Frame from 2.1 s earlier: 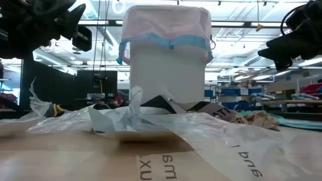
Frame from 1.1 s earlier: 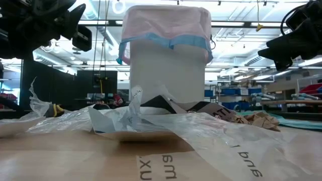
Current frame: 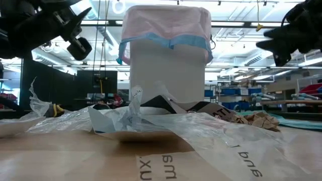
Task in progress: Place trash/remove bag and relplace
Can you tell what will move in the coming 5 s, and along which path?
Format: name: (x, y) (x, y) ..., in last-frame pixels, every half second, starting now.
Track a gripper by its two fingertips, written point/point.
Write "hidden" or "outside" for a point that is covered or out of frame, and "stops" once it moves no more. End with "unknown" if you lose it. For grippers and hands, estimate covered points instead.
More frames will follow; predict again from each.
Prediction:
cardboard piece with black stripes: (202, 111) (202, 111) (202, 111) (202, 111) (202, 111) (199, 110) (194, 109) (190, 109) stops
robot's left gripper: (92, 8)/outside (111, 11)/(109, 3) outside (91, 17)/(90, 8) (86, 35)/(85, 28) (89, 46)/(89, 40) (90, 47)/(90, 41) (94, 47)/(95, 42) (97, 45)/(98, 40) (97, 45)/(98, 40) (97, 51)/(98, 47)
robot's right gripper: (267, 22)/(260, 32) outside outside (239, 57)/(234, 64) (230, 107)/(225, 108) (236, 120)/(236, 120) (238, 43)/(238, 43) outside outside outside outside

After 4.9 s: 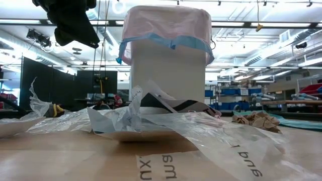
small brown paper scrap: hidden hidden hidden hidden hidden hidden (173, 80) (168, 3) (173, 7) hidden hidden
robot's left gripper: (97, 48)/(98, 43) (101, 53)/(102, 49) (100, 54)/(101, 50) (101, 54)/(102, 49) (102, 53)/(103, 49) (103, 52)/(105, 48) (104, 52)/(105, 48) (104, 52)/(106, 48) (107, 49)/(109, 46) (105, 51)/(107, 47) (99, 56)/(100, 52)
robot's right gripper: outside (220, 46)/(229, 57) (190, 86)/(204, 94) (172, 84)/(187, 92) (172, 88)/(185, 93) (175, 110)/(186, 113) (174, 83)/(174, 83) outside (185, 9)/(185, 10) outside (227, 18)/(225, 38)

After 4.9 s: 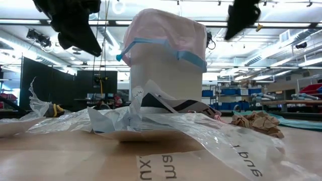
crumpled brown paper: (256, 122) (256, 122) (256, 122) (251, 120) (222, 30) hidden (171, 10) hidden hidden hidden hidden
cardboard piece with black stripes: (190, 109) (190, 109) (190, 109) (200, 115) hidden hidden hidden hidden hidden hidden (194, 117)
robot's left gripper: (99, 56)/(100, 53) (97, 56)/(98, 53) (94, 54)/(94, 50) (95, 53)/(95, 49) (96, 53)/(96, 49) (98, 52)/(98, 49) (99, 51)/(99, 48) stops
robot's right gripper: (229, 10)/(226, 28) (259, 17)/(252, 46) (260, 86)/(262, 104) (266, 114)/(267, 115) (223, 5)/(223, 5) outside outside/(177, 4) outside/(193, 5) (212, 75)/(218, 78) (226, 122)/(230, 118) (236, 121)/(236, 121)

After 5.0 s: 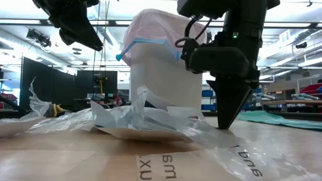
cardboard piece with black stripes: (194, 117) (208, 122) (211, 123) (211, 123) (213, 120) (221, 121) stops
robot's right gripper: (236, 121)/(236, 121) (214, 45)/(214, 45) (216, 57)/(211, 63) (224, 116)/(215, 107) (237, 119)/(237, 119) (222, 53)/(222, 53) (211, 50)/(208, 50) (224, 83)/(222, 75) (258, 96)/(252, 87) (261, 118)/(253, 107) (233, 117)/(229, 107)

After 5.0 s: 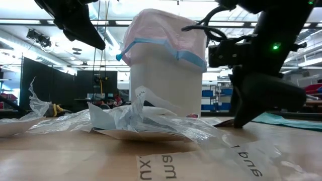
cardboard piece with black stripes: (222, 122) (227, 122) (203, 46) hidden hidden hidden hidden hidden hidden hidden hidden
robot's left gripper: (104, 49)/(104, 47) (104, 49)/(105, 47) (107, 46)/(107, 44) (120, 25)/(121, 18) (123, 20)/(124, 12) (118, 28)/(120, 22) (118, 29)/(119, 24) (112, 38)/(113, 34) stops
robot's right gripper: (233, 117)/(229, 107) (252, 122)/(252, 122) (213, 28)/(213, 28) outside outside outside (162, 15)/(163, 29) (162, 62)/(163, 65) (162, 79)/(164, 78) (164, 87)/(166, 85) (165, 96)/(167, 93)

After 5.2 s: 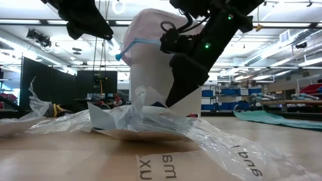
black FILA card: (157, 110) hidden hidden hidden hidden hidden (150, 38) hidden hidden hidden hidden
torn white paper packaging: (138, 124) (138, 124) (138, 124) (138, 124) (139, 123) (138, 124) (132, 126) stops
robot's left gripper: (111, 39)/(112, 35) (111, 39)/(112, 35) (109, 30)/(109, 26) (103, 37)/(103, 34) (104, 37)/(104, 33) (104, 37)/(104, 34) (101, 20)/(102, 16) (97, 20)/(98, 16) (91, 49)/(93, 47) (99, 85)/(99, 85) (117, 121)/(117, 121)
robot's right gripper: (165, 95)/(167, 94) (152, 77)/(152, 77) (153, 58)/(154, 60) (147, 77)/(154, 80) (151, 110)/(159, 108) (151, 82)/(151, 82) outside (161, 0)/(161, 0) outside outside outside

